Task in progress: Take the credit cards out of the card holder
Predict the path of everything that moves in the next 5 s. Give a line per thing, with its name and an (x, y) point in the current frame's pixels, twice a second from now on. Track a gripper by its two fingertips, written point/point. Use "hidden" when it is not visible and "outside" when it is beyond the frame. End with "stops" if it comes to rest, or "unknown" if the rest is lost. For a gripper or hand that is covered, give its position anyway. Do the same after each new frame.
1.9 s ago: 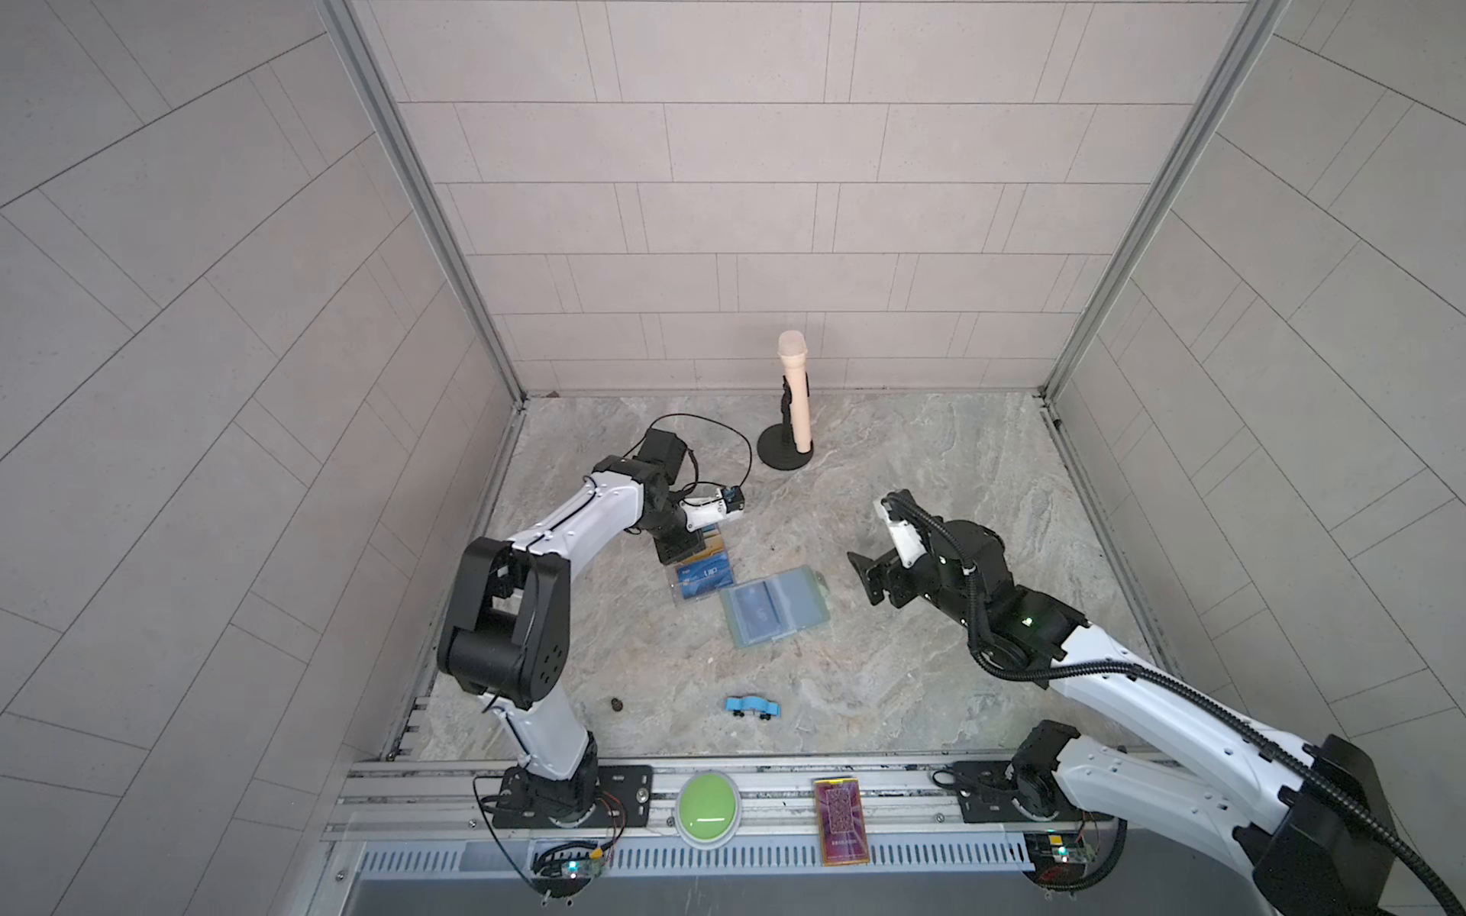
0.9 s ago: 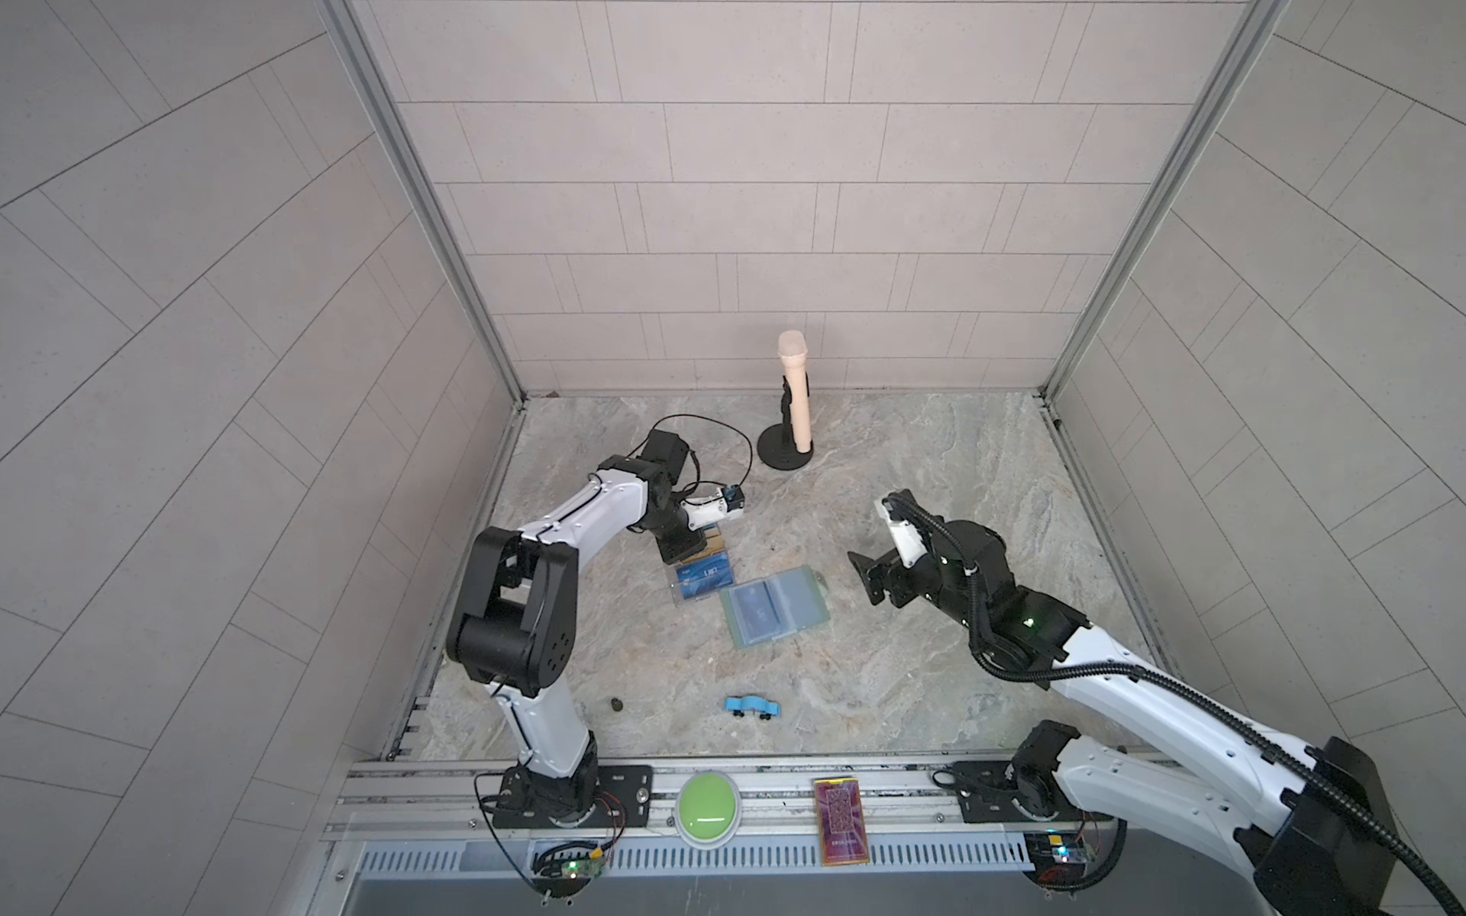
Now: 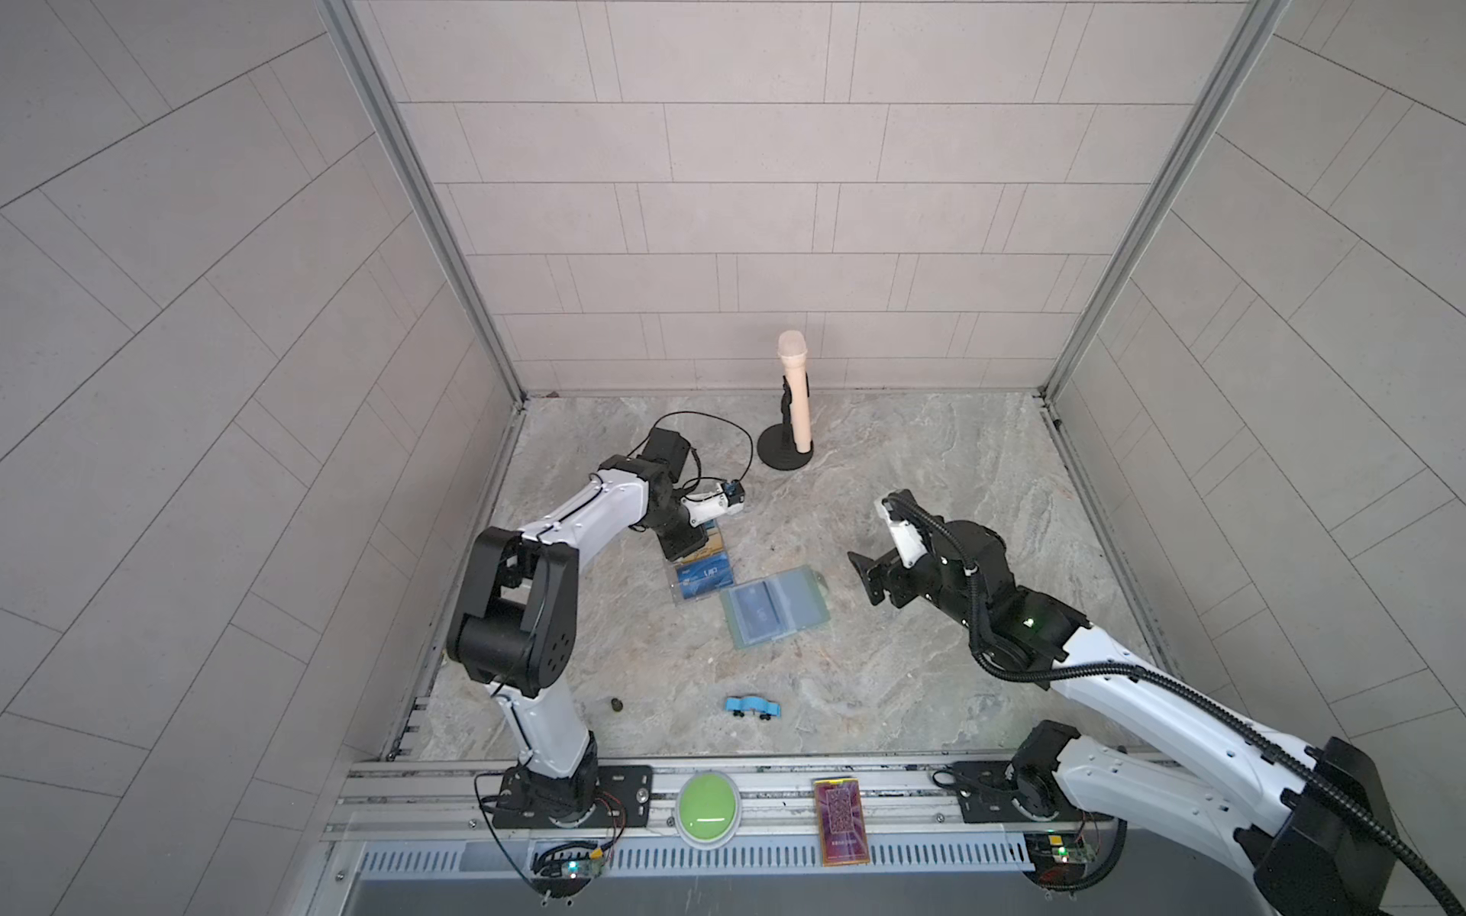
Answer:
left gripper: (683, 543)/(692, 538) (679, 536)/(696, 530) (687, 576)/(705, 558) (693, 610)/(711, 584) (707, 624)/(722, 599) (723, 635)/(733, 611) stops
right gripper: (847, 554)/(873, 598) (847, 556)/(873, 599) (833, 564)/(860, 605) (793, 584)/(820, 618) (771, 598)/(795, 628) (755, 609)/(776, 637) (747, 615)/(768, 643) (744, 619)/(765, 647) (743, 622)/(764, 649) (751, 617)/(769, 645) (759, 613)/(777, 642)

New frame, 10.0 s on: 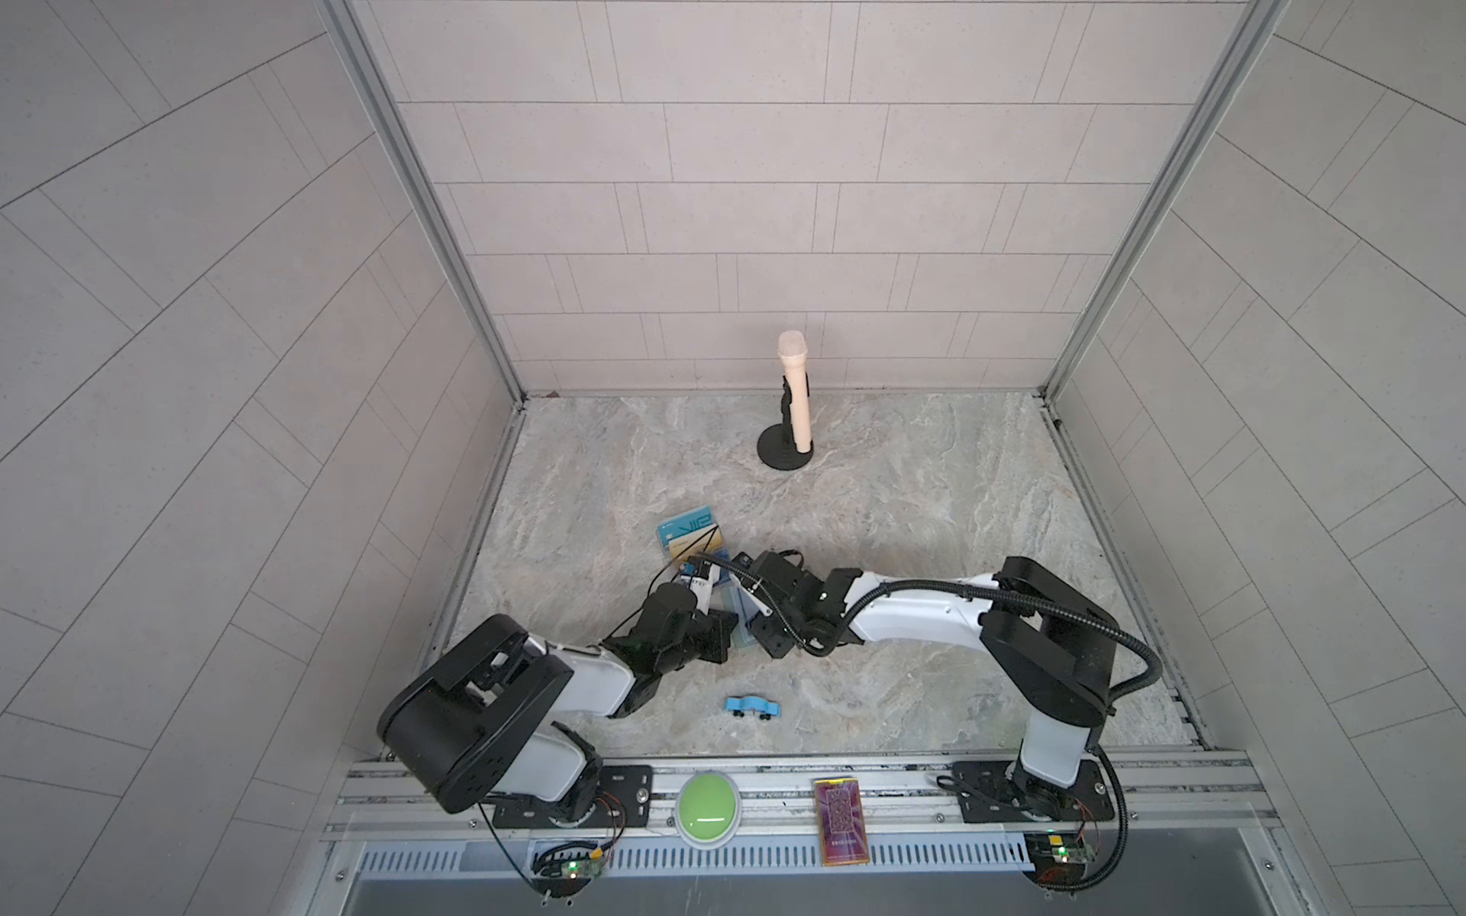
right gripper: (747, 627)/(770, 653) (755, 617)/(776, 646) (763, 614)/(783, 643) (769, 612)/(789, 642) (751, 617)/(774, 647) (743, 626)/(764, 654) (748, 623)/(768, 650) (755, 614)/(774, 643) (763, 605)/(781, 637) (770, 595)/(793, 630) (768, 598)/(784, 624)

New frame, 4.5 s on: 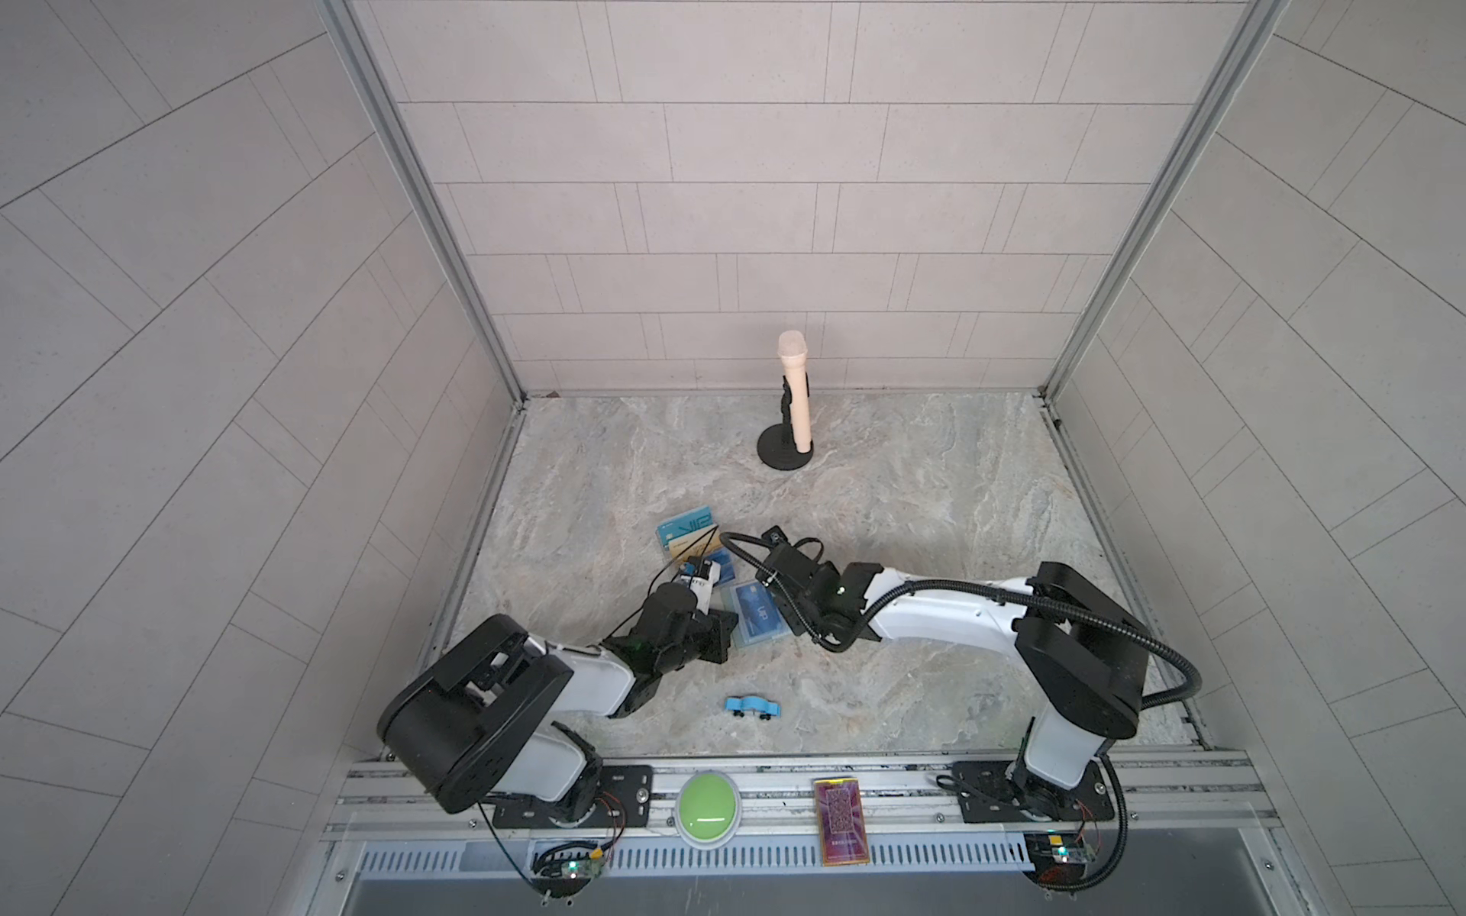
right gripper: (770, 595)/(793, 630) (768, 598)/(784, 624) (766, 600)/(775, 618) (765, 602)/(767, 614) (763, 600)/(763, 611) stops

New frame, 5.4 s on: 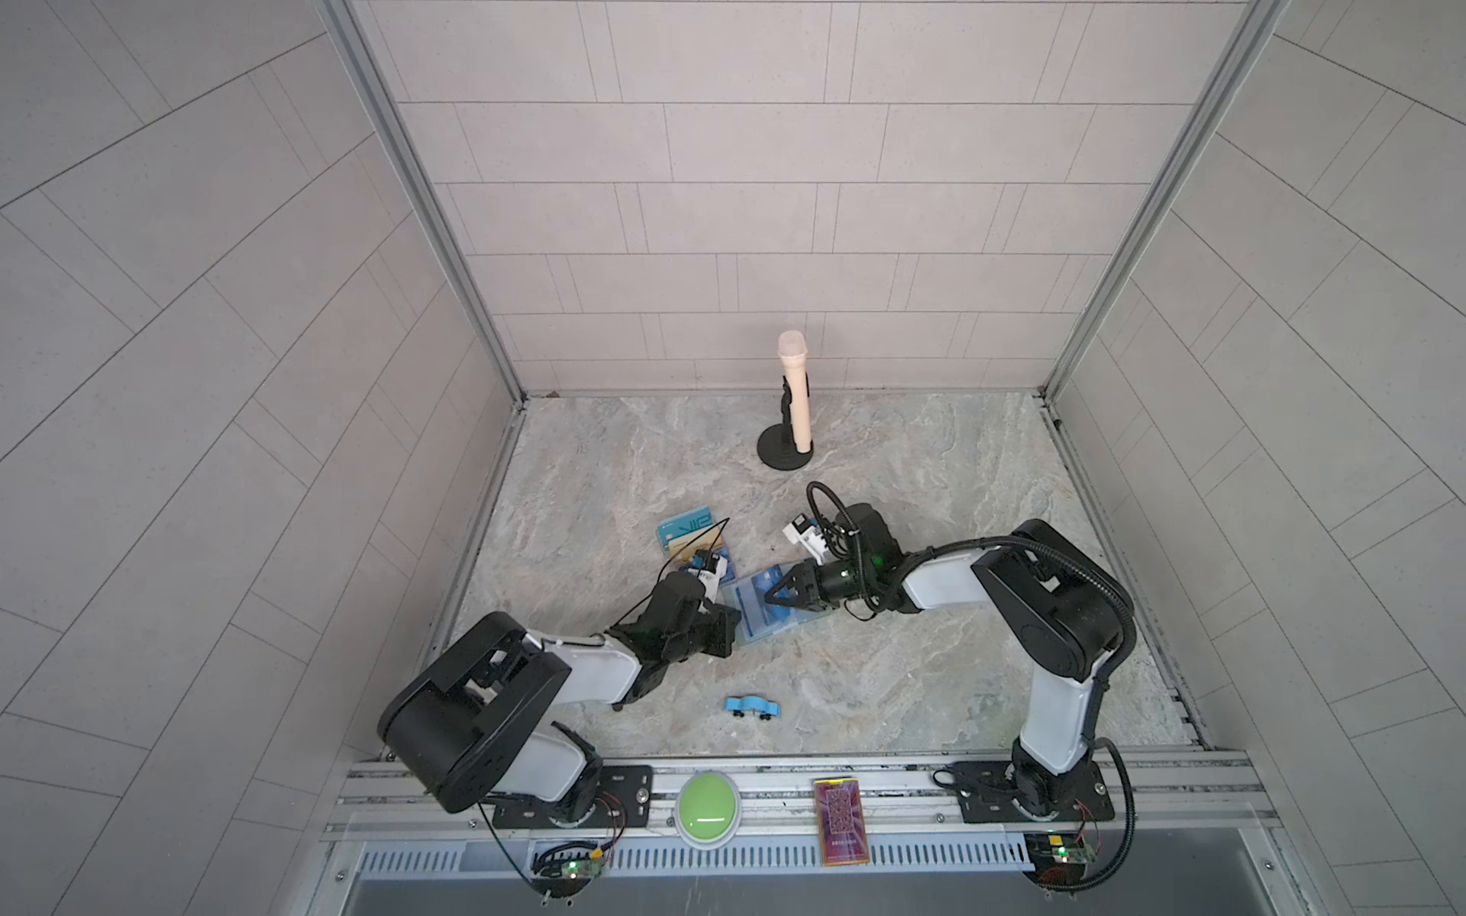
blue VIP credit card: (777, 593) (783, 591) (795, 589) (806, 589) (806, 577) (804, 575) (798, 575) (779, 588) (772, 595) (770, 586) (769, 577)
left gripper: (735, 630)/(742, 614) (733, 630)/(740, 614) (733, 631)/(740, 615) (731, 630)/(740, 611) (735, 616)/(751, 584) (733, 610)/(749, 576) (736, 605)/(752, 574) (757, 608)/(774, 591) (763, 613)/(772, 599) (759, 598)/(766, 586) (756, 582)/(760, 574)
right gripper: (765, 595)/(765, 600) (774, 591)/(774, 595) (791, 591)/(791, 595) (806, 591)/(806, 595) (806, 579)/(806, 584) (804, 577)/(804, 581) (798, 578)/(798, 583) (779, 592)/(779, 597) (771, 597)/(770, 602) (783, 582)/(781, 592) (796, 566)/(791, 582)

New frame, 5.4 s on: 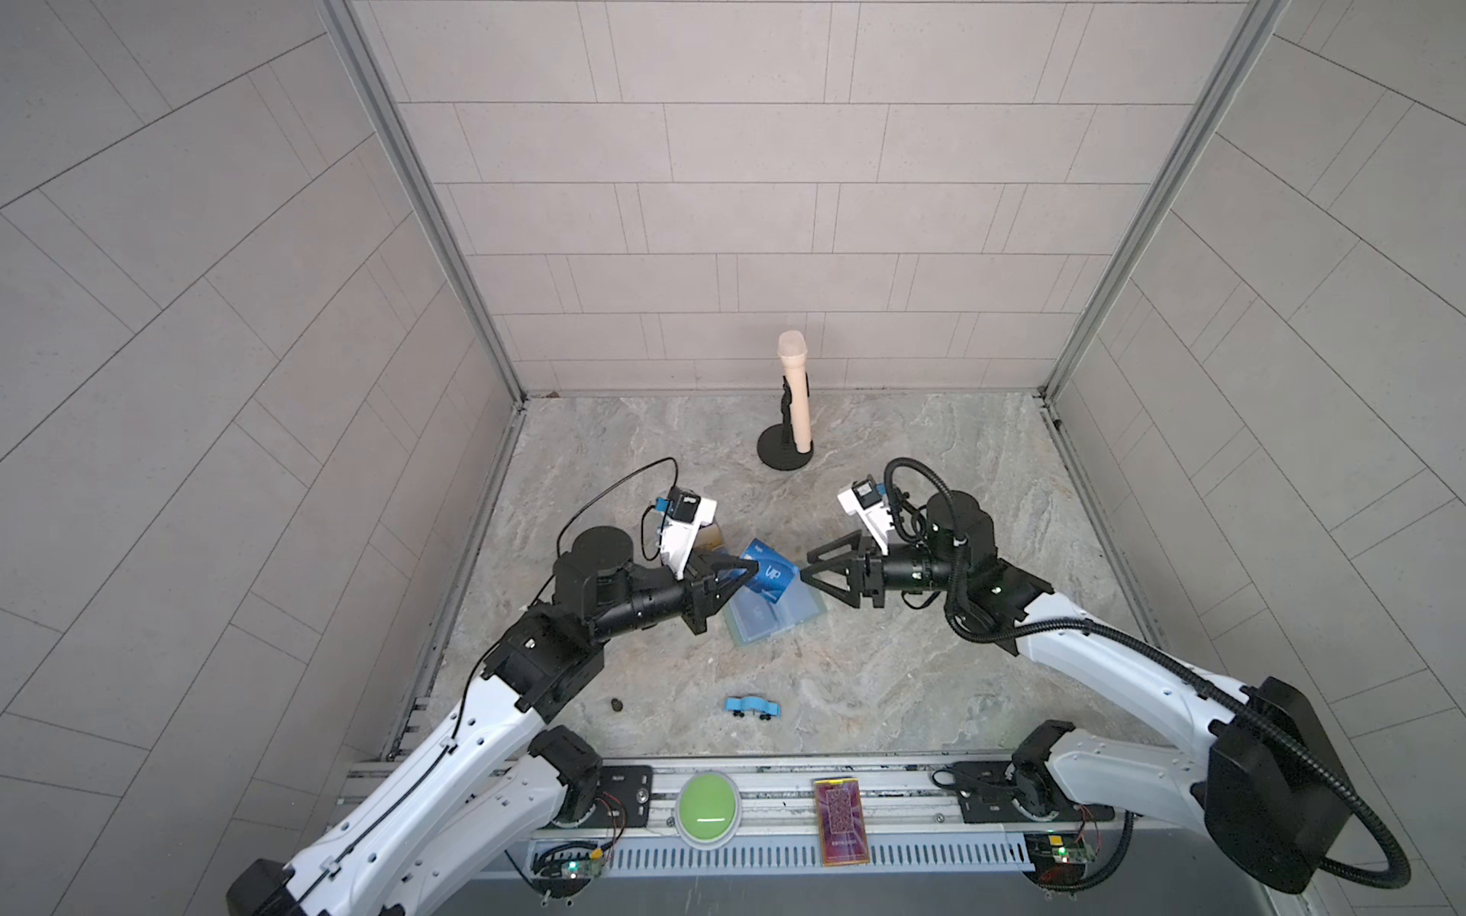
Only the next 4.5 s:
blue VIP credit card: (767, 570) (761, 518) (761, 499) (763, 499) (761, 502) (759, 503) (775, 520) (774, 562) (767, 609) (760, 616)
left gripper: (754, 570)/(756, 563) (747, 520)/(747, 513) (749, 504)/(747, 497) (749, 502)/(747, 495) (747, 504)/(747, 497) (743, 521)/(726, 505) (729, 530)/(694, 517) (740, 562)/(713, 544) (758, 600)/(744, 575) (759, 612)/(755, 599)
right gripper: (806, 554)/(799, 575) (799, 520)/(795, 534) (783, 513)/(779, 524) (781, 508)/(781, 515) (779, 508)/(779, 515) (779, 510)/(779, 517) (799, 527)/(799, 532) (798, 564)/(798, 568) (790, 605)/(790, 609) (783, 610)/(783, 615)

